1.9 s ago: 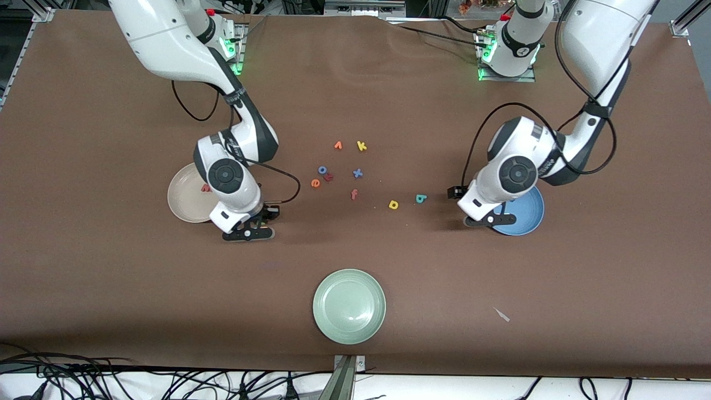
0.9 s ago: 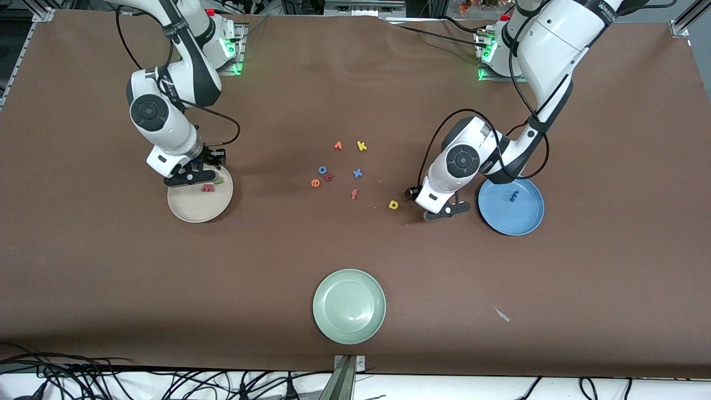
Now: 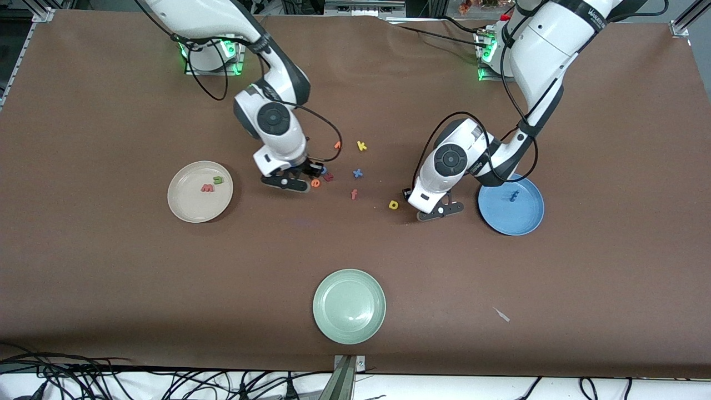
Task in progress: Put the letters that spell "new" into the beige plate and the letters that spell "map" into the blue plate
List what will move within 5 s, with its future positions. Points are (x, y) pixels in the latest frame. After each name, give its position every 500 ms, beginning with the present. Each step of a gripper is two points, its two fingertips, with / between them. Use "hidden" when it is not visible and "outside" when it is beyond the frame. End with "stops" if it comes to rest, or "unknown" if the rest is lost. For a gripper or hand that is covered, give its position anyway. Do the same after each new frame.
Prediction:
robot's left gripper: (412, 198)/(429, 194) (414, 199)/(427, 196) (415, 199)/(426, 197) (423, 198)/(434, 196) (467, 201)/(479, 201) (503, 201)/(518, 203) (478, 205)/(509, 205) (426, 210)/(456, 207) (399, 206)/(429, 206) (388, 198)/(416, 202) (381, 202)/(409, 206)
robot's right gripper: (296, 173)/(311, 176) (311, 179)/(326, 182) (306, 185)/(321, 188) (304, 187)/(319, 191) (301, 190)/(316, 193) (306, 187)/(320, 192) (308, 185)/(323, 190) (312, 185)/(320, 187) (263, 193)/(272, 193) (198, 174)/(207, 172) (187, 169)/(202, 166)

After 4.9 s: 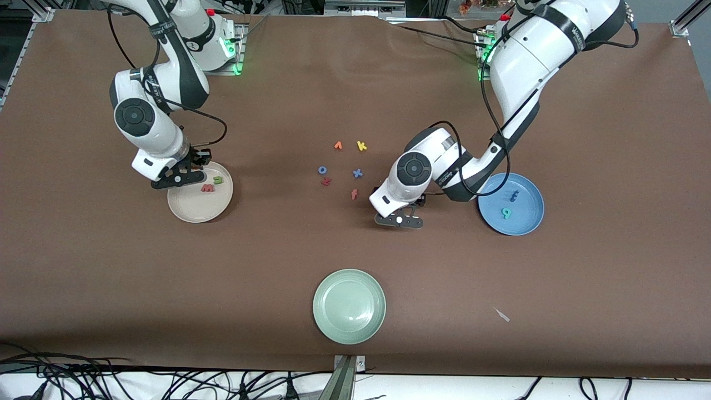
robot's left gripper: (382, 199)/(409, 203) (382, 205)/(410, 209) (383, 205)/(408, 208) (383, 204)/(403, 206) (384, 204)/(400, 206) (384, 204)/(397, 206) (385, 204)/(394, 206) (398, 211)/(407, 211) (436, 208)/(446, 209) (490, 205)/(501, 207) (510, 201)/(524, 205)
robot's right gripper: (189, 168)/(200, 167) (173, 170)/(204, 165) (154, 167)/(190, 163) (135, 153)/(175, 145) (114, 136)/(156, 128) (110, 132)/(153, 124) (102, 126)/(146, 119) (97, 123)/(141, 117) stops

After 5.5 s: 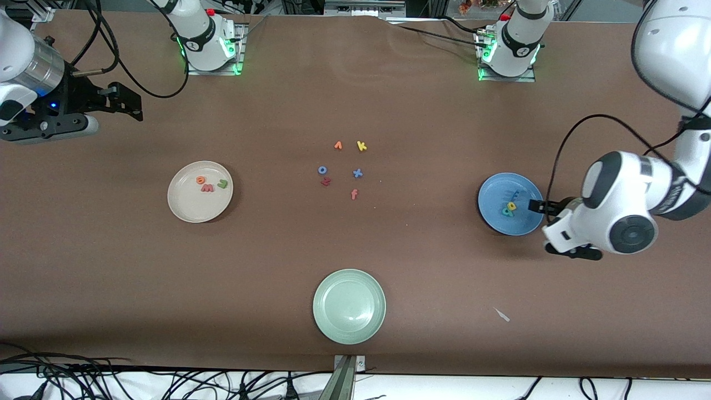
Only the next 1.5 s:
robot's left gripper: (536, 203)/(570, 208) (576, 194)/(615, 195) (617, 168)/(657, 162) (624, 152)/(670, 149)

